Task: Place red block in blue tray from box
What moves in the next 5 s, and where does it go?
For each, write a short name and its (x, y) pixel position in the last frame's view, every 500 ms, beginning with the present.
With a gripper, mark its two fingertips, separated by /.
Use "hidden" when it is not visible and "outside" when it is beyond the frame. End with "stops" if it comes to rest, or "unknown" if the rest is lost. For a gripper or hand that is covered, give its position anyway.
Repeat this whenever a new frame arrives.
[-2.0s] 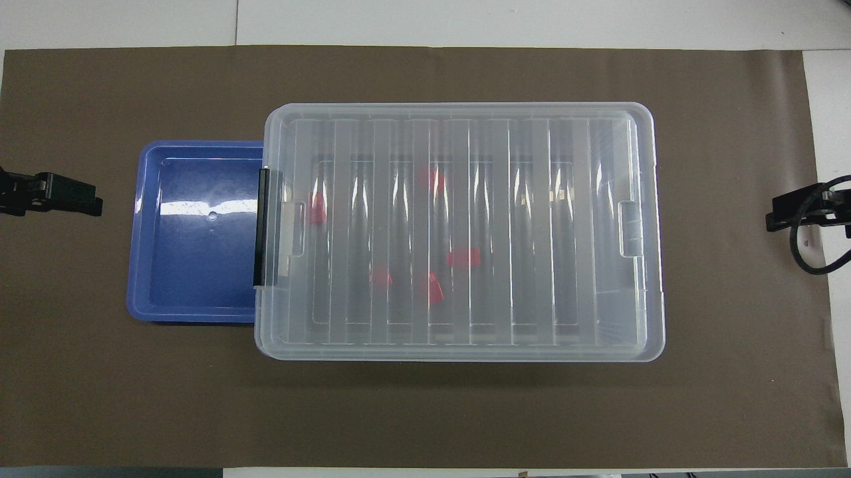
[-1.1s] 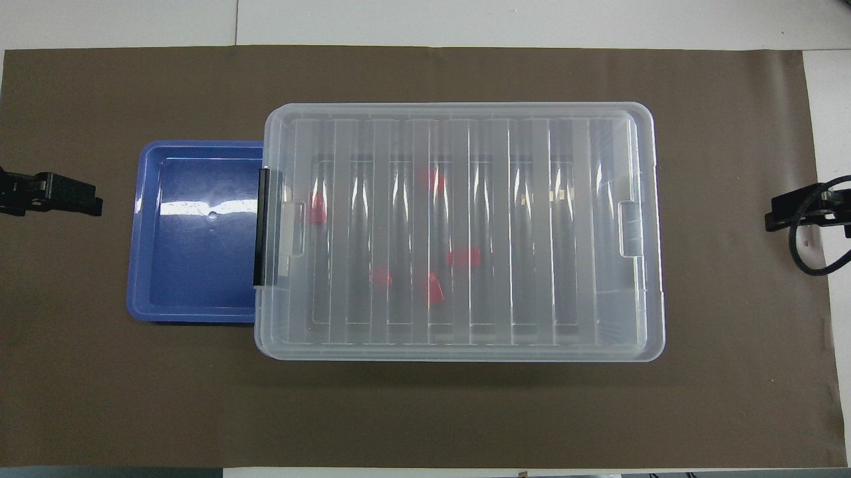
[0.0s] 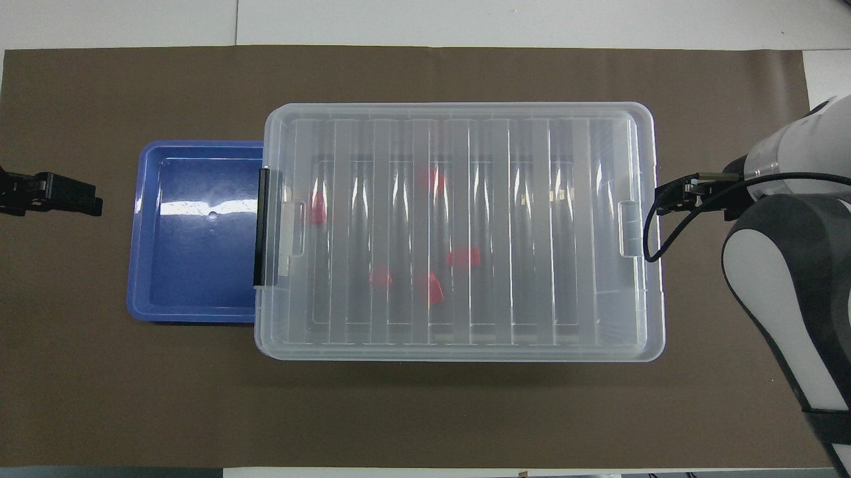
clear plastic box lid: (460, 231) (460, 231) (465, 231) (490, 231) (518, 232) (551, 234) (575, 234) (587, 234) (601, 234) stops
robot's left gripper: (92, 206)/(20, 206) (92, 206)/(19, 207) (91, 206)/(19, 207) (92, 206)/(19, 207) (96, 206)/(23, 206) (98, 206)/(26, 206) (110, 207)/(37, 205) (119, 208)/(47, 205) (214, 210)/(143, 209) (311, 223)/(246, 221) (351, 227)/(294, 225)
robot's right gripper: (708, 210)/(649, 204) (685, 216)/(629, 212) (697, 219)/(642, 220) (730, 216)/(675, 220) (758, 215)/(704, 223) (790, 218)/(736, 227) (811, 220)/(757, 232) (825, 223)/(772, 235) (835, 226)/(782, 238) (846, 211)/(789, 224) outside/(785, 211)

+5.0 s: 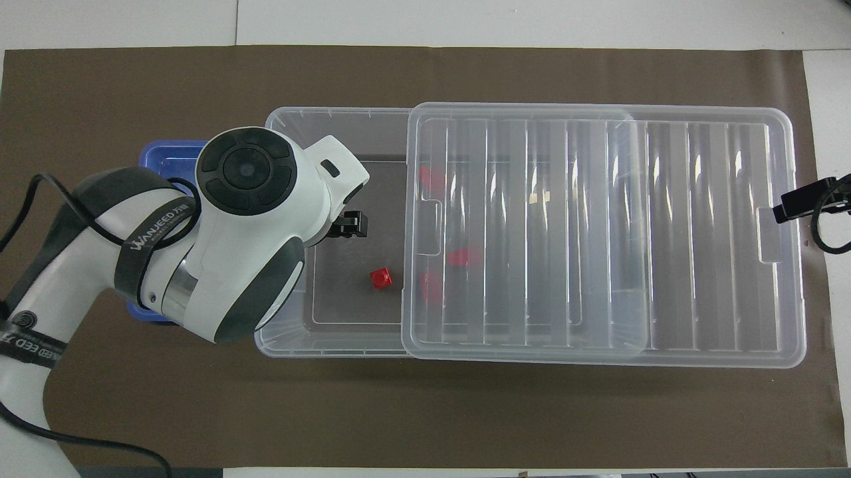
robot's left gripper: (352, 227)/(295, 224) (358, 233)/(306, 230) (358, 229)/(309, 228) (357, 221)/(308, 219) (359, 220)/(312, 217) (362, 216)/(315, 213) (368, 211)/(321, 209) (360, 203)/(312, 204) (360, 202)/(313, 203) (358, 206)/(315, 207) (347, 203)/(331, 205)

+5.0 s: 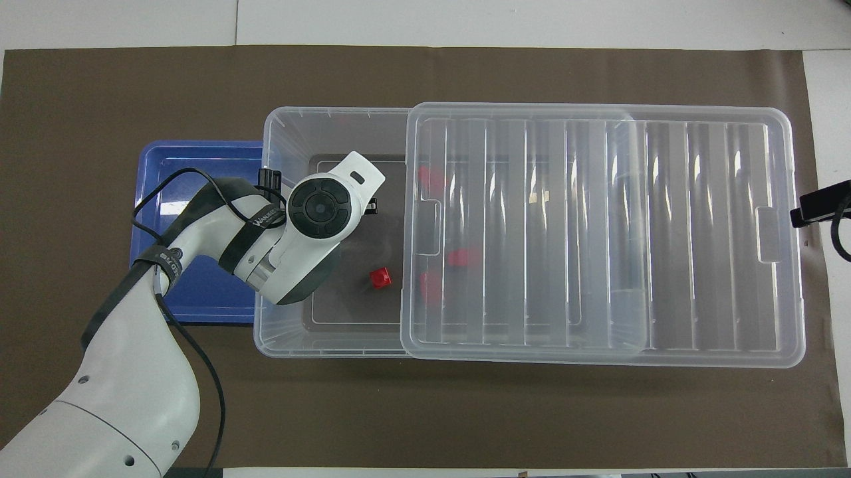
clear plastic box lid: (602, 234) (602, 234) (602, 234) (602, 234) (602, 234) (602, 234) (602, 234) (600, 233) (579, 232) (551, 231) (528, 230)
red block: hidden hidden hidden (248, 179) (185, 177) (185, 194) (199, 202) (211, 210) stops
robot's left gripper: (348, 204)/(331, 206) (338, 195)/(319, 198) (336, 206)/(316, 211) (264, 204)/(243, 208) (190, 203)/(170, 205) (204, 221)/(186, 219) (216, 226)/(199, 224) (221, 226)/(196, 223) (222, 225)/(174, 221) (184, 206)/(126, 203) (135, 205)/(66, 202)
robot's right gripper: outside/(798, 218) outside/(798, 218) outside/(803, 218) outside/(808, 219) outside (841, 229)/(841, 229) (817, 235)/(817, 235) (808, 234)/(807, 234) (775, 226)/(774, 226) (743, 221)/(743, 222) (716, 220)/(716, 220)

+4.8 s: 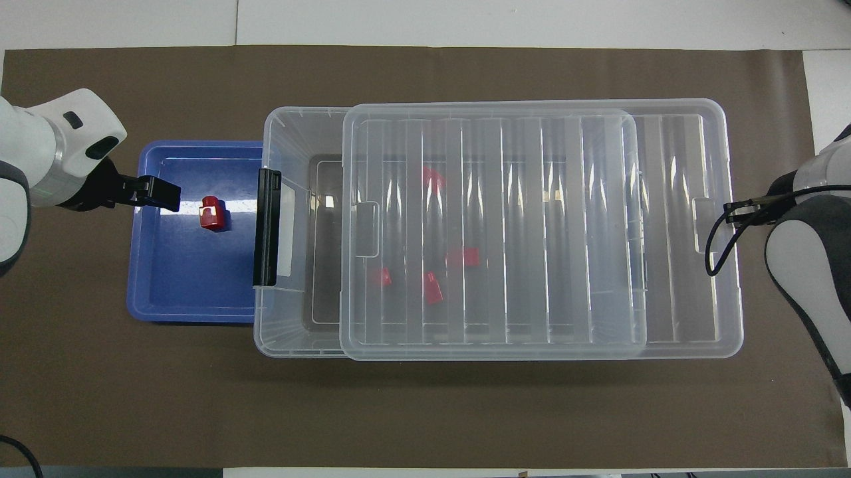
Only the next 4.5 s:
clear plastic box lid: (540, 230) (508, 230) (479, 230) (467, 231) (459, 231) stops
robot's left gripper: (153, 200)/(88, 197) (122, 221)/(49, 220) (122, 223)/(49, 224) (124, 223)/(51, 224) (122, 223)/(50, 224) (114, 222)/(42, 224) stops
robot's right gripper: (725, 220)/(725, 220) (699, 220)/(698, 220) (677, 220)/(677, 220) (667, 221)/(667, 221) (659, 222)/(658, 222) (662, 222)/(661, 222) (737, 218)/(736, 218) (785, 224)/(751, 219) (830, 219)/(754, 206) (840, 216)/(766, 203)

